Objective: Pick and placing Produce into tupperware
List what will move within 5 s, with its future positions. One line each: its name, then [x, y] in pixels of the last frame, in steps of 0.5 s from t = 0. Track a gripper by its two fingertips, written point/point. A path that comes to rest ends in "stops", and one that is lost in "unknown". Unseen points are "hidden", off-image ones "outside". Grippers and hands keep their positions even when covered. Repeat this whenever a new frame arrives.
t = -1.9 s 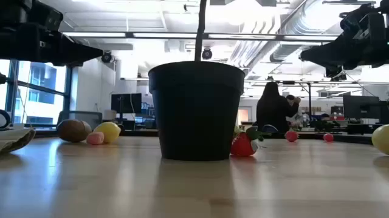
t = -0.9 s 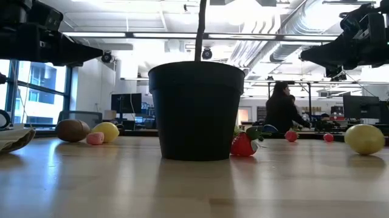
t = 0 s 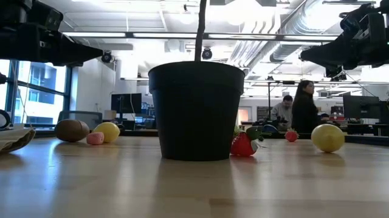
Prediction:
yellow lemon: [328, 138] [313, 137] [306, 137] [309, 137] [322, 138] [344, 138] [368, 139] [383, 140] [379, 140] [359, 139] [338, 138]
robot's left gripper: [103, 54]/[103, 54] [104, 53]/[104, 53] [104, 42]/[104, 42] [101, 17]/[101, 17] outside [89, 3]/[88, 3] [78, 30]/[77, 30] [59, 25]/[59, 25] [80, 43]/[80, 43] [129, 53]/[129, 53] [148, 61]/[148, 61]
robot's right gripper: [301, 56]/[301, 56] [301, 56]/[301, 56] [301, 56]/[301, 56] [304, 26]/[304, 26] outside [322, 5]/[322, 5] [322, 20]/[322, 20] [323, 24]/[323, 24] [327, 22]/[327, 22] [326, 28]/[326, 28] [321, 32]/[321, 32]

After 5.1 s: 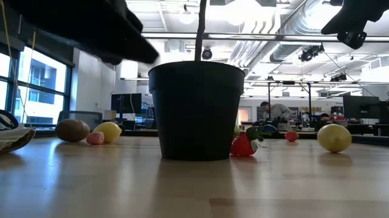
potted plant in black pot: [197, 100] [200, 99] [201, 96] [201, 92] [201, 85] [202, 79] [207, 75] [211, 72] stops
yellow lemon: [334, 138] [321, 138] [317, 137] [315, 137] [324, 138] [330, 138] [337, 138] [344, 138] [348, 139] [358, 139] [371, 140]
robot's left gripper: [164, 66]/[164, 66] [252, 81]/[252, 81] [228, 96]/[228, 96] [228, 103]/[228, 103] [223, 112]/[223, 112] [216, 124]/[216, 124] [214, 130]/[214, 130] [221, 124]/[221, 124] [230, 104]/[230, 104] [230, 109]/[230, 109] [208, 107]/[208, 107]
robot's right gripper: [322, 33]/[322, 33] [327, 39]/[327, 39] [328, 39]/[328, 39] [329, 40]/[329, 40] [328, 45]/[328, 45] stops

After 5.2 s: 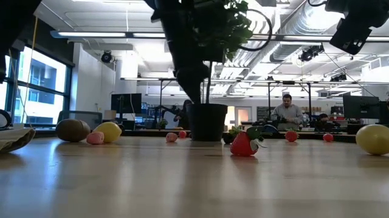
potted plant in black pot: [211, 71] [211, 71] [211, 71] [211, 71] [219, 71] [233, 70] [243, 70] [243, 70] [243, 70] [246, 70] [247, 70]
yellow lemon: [376, 140] [378, 140] [372, 140] [361, 139] [354, 139] [349, 139] [348, 138] [351, 139] [353, 139] [353, 139] [357, 139]
robot's left gripper: [198, 105]/[198, 105] [169, 102]/[169, 102] [167, 106]/[167, 106] [174, 110]/[174, 110] [190, 113]/[190, 113] [210, 114]/[210, 114] [217, 115]/[217, 115] [215, 119]/[215, 119] [224, 107]/[224, 107] [232, 106]/[232, 106] [228, 106]/[228, 106]
robot's right gripper: [331, 44]/[331, 44] [334, 46]/[334, 46] [332, 47]/[332, 47] [324, 52]/[324, 52] [327, 55]/[327, 55] [331, 57]/[331, 57] stops

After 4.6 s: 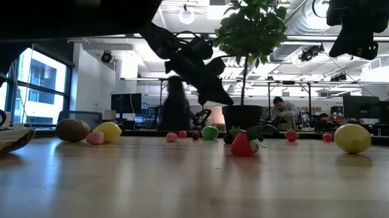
yellow lemon: [353, 139] [359, 139] [365, 139] [371, 139] [368, 139] [365, 139] [360, 139] [360, 139] [366, 139] stops
robot's left gripper: [232, 105]/[232, 105] [228, 106]/[228, 106] [229, 101]/[230, 101] [209, 81]/[209, 81] [187, 47]/[187, 47] [163, 37]/[163, 37] [158, 30]/[158, 30] [158, 29]/[158, 29] [157, 30]/[157, 30] [142, 28]/[142, 28] [122, 11]/[122, 11]
robot's right gripper: [330, 57]/[330, 57] [330, 57]/[330, 57] [330, 57]/[330, 57] [330, 57]/[330, 57] [322, 45]/[322, 45] [341, 31]/[341, 31] outside outside outside outside outside

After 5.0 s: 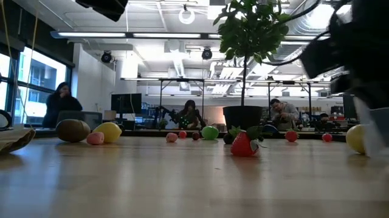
clear plastic container: [383, 128] [359, 122] [318, 123] [285, 123] [254, 123] [247, 123] [243, 123] [235, 122] [226, 123] [223, 123] [222, 123]
large leafy strawberry: [246, 143] [246, 143] [239, 142] [223, 142] [204, 142] [201, 142] [186, 142] [173, 141] stops
yellow lemon: [365, 139] [348, 137] hidden hidden hidden hidden [362, 139] [361, 137] [383, 137] [368, 137] [342, 136]
robot's right gripper: outside [305, 142]/[305, 142] [248, 123]/[248, 123] [220, 129]/[220, 129] [189, 121]/[189, 121] [245, 123]/[245, 123] [210, 121]/[210, 121] [191, 128]/[191, 128] [196, 128]/[196, 128] [203, 130]/[203, 130] [221, 133]/[221, 133]

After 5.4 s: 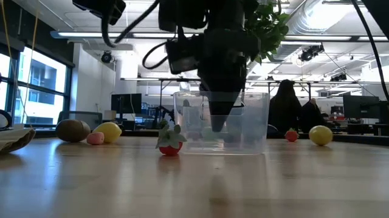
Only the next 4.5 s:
yellow lemon: [321, 135] [300, 134] [282, 134] [270, 134] [266, 133] stops
robot's right gripper: [217, 131]/[217, 131] [217, 132]/[217, 132] [214, 81]/[214, 81] [231, 39]/[231, 39] [290, 55]/[290, 55] [304, 65]/[308, 68] [304, 85]/[313, 87] [292, 106]/[303, 106] [289, 123]/[299, 122] [293, 133]/[304, 134]

